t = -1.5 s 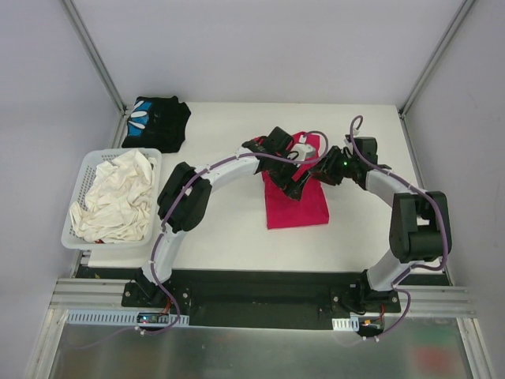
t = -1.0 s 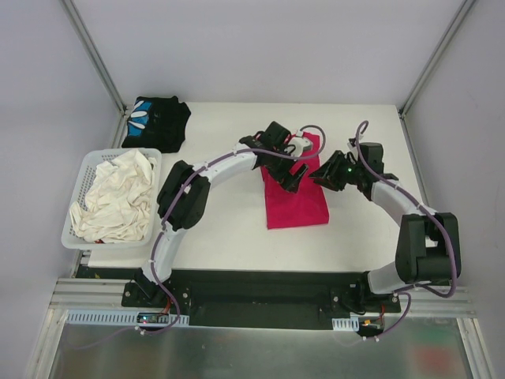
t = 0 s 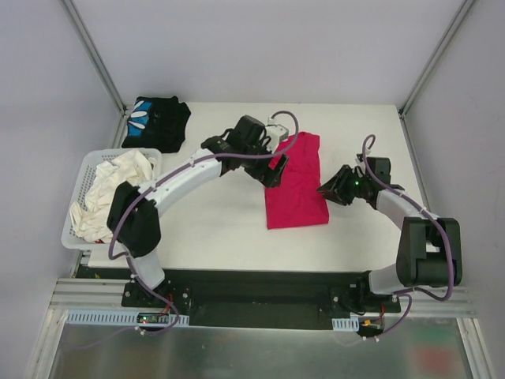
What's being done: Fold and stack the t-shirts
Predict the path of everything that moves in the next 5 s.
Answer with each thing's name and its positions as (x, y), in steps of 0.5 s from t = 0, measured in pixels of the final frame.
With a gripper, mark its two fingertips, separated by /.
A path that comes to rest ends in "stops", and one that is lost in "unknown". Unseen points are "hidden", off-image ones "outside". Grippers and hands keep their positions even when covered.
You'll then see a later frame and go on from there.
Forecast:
robot's left gripper: (261, 168)/(280, 183) (253, 211)/(270, 226) (259, 214)/(276, 227) (264, 222)/(280, 234) (269, 217)/(285, 229) (271, 216)/(287, 228) (272, 217)/(285, 227) (274, 219)/(283, 226) (277, 223)/(279, 224) stops
robot's right gripper: (318, 190)/(323, 195) (319, 208)/(324, 213) (323, 209)/(329, 214) (323, 210)/(328, 216) (323, 212)/(327, 217) (320, 217)/(324, 222) (320, 216)/(324, 222) (320, 217)/(324, 222) (321, 221)/(321, 221) (322, 219)/(322, 219) (322, 216)/(322, 216)

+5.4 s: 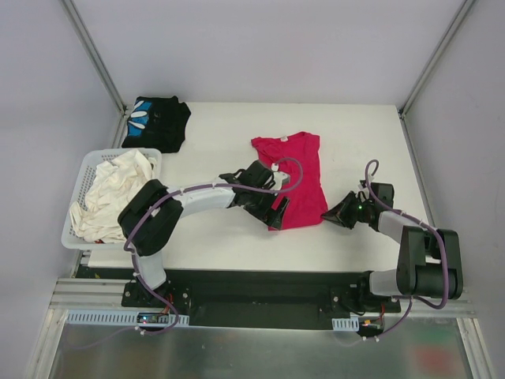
robot's left gripper: (264, 216)/(281, 227) (260, 224)/(278, 233) (262, 224)/(280, 233) (262, 224)/(280, 233) (263, 220)/(281, 229) (256, 210)/(274, 217) (258, 214)/(276, 220) (261, 219)/(279, 225) stops
robot's right gripper: (322, 215)/(322, 215) (323, 216)/(323, 216) (315, 221)/(315, 221) (310, 221)/(310, 221) (310, 220)/(310, 220) (313, 219)/(313, 219) (314, 219)/(314, 219) (314, 218)/(314, 218) (315, 218)/(319, 222) (318, 216)/(325, 223) (324, 214)/(331, 220)

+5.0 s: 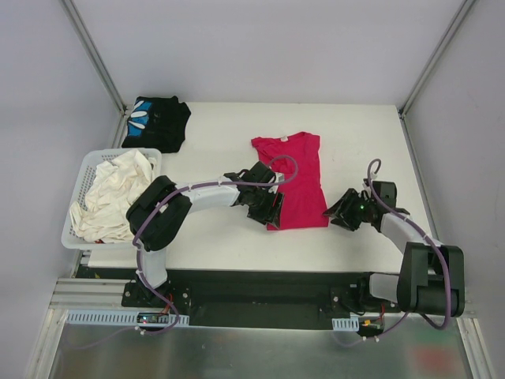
red t-shirt: (293, 181) (293, 181) (293, 181) (292, 181) (292, 181) (292, 181) (292, 180) (292, 175) (291, 165) (290, 156) (291, 151)
robot's left gripper: (267, 223)/(279, 226) (267, 223)/(279, 226) (267, 223)/(279, 226) (268, 223)/(280, 226) (268, 223)/(279, 226) (271, 225)/(274, 226) (271, 223)/(273, 223) (271, 209)/(272, 210) (267, 187)/(269, 188) (266, 155)/(268, 155) (265, 142)/(267, 143)
robot's right gripper: (324, 213)/(331, 220) (326, 216)/(333, 223) (324, 215)/(331, 222) (315, 216)/(322, 222) (315, 219)/(318, 222) (317, 221)/(317, 221) (317, 221)/(317, 221) (317, 212)/(317, 212) (316, 193)/(316, 193) (315, 163)/(315, 163) (314, 132)/(314, 132)

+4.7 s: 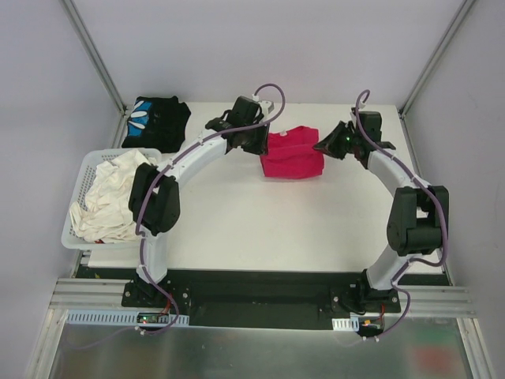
red t-shirt: (290, 153) (292, 149) (294, 145) (294, 143) (294, 144) (294, 144) (294, 144) (294, 144) (294, 146) (291, 173) (292, 201)
robot's left gripper: (264, 151)/(267, 152) (262, 139)/(265, 140) (258, 129)/(260, 129) (256, 126)/(259, 127) (258, 130)/(261, 130) (253, 133)/(256, 134) (251, 142)/(254, 143) (251, 141)/(254, 142) (252, 129)/(256, 131) (249, 127)/(254, 128) (248, 130)/(253, 131)
robot's right gripper: (315, 148)/(315, 148) (313, 130)/(313, 130) (310, 117)/(310, 117) (305, 117)/(305, 117) (298, 127)/(301, 132) (310, 114)/(316, 123) (308, 121)/(309, 122) (291, 142)/(292, 144) (284, 144)/(287, 147) (283, 164)/(287, 169) (287, 208)/(293, 213)

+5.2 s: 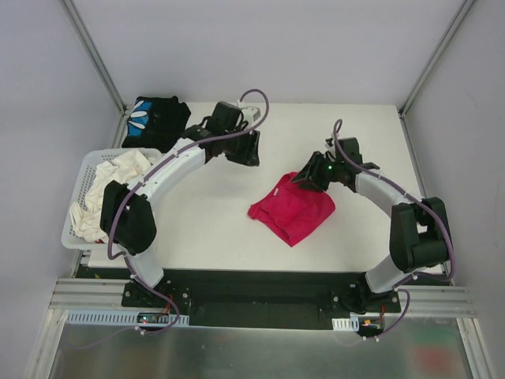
robot's left gripper: (249, 159)/(259, 162) (247, 190)/(264, 197) (251, 201)/(268, 209) (258, 201)/(271, 207) (260, 205)/(268, 209) (261, 205)/(268, 208) (260, 205)/(268, 208) (259, 204)/(271, 210) (264, 202)/(271, 206) (264, 204)/(271, 208) (264, 202)/(268, 204)
robot's right gripper: (293, 181)/(299, 186) (304, 169)/(310, 174) (303, 172)/(308, 178) (301, 173)/(306, 178) (300, 173)/(305, 179) (298, 169)/(303, 175) (292, 167)/(296, 172) (296, 169)/(300, 174) (297, 171)/(301, 175) (298, 178)/(298, 178) (297, 173)/(297, 173)

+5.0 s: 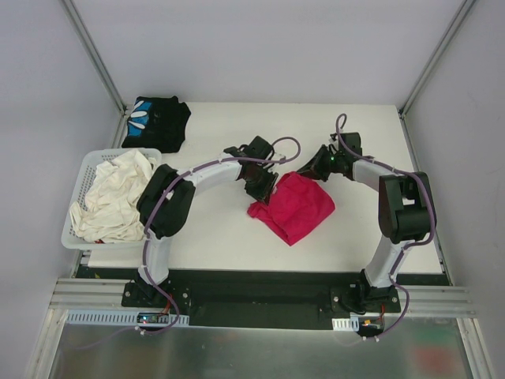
red t-shirt: (294, 207) (292, 197) (291, 196) (289, 195) (288, 194) (288, 194) (288, 194) (286, 194) (283, 192) (276, 188) (267, 182)
robot's left gripper: (264, 202)/(268, 204) (264, 194)/(268, 196) (263, 193)/(267, 195) (262, 190)/(266, 192) (260, 191)/(264, 193) (257, 190)/(261, 192) (252, 192)/(256, 194) (254, 177)/(260, 180) stops
robot's right gripper: (297, 173)/(297, 173) (294, 158)/(294, 158) (289, 160)/(289, 160) (285, 159)/(285, 159) (280, 164)/(280, 164) (285, 153)/(289, 157) (293, 168)/(295, 170) (291, 204)/(293, 206) (289, 199)/(291, 201) (293, 197)/(296, 198) (279, 211)/(281, 213)

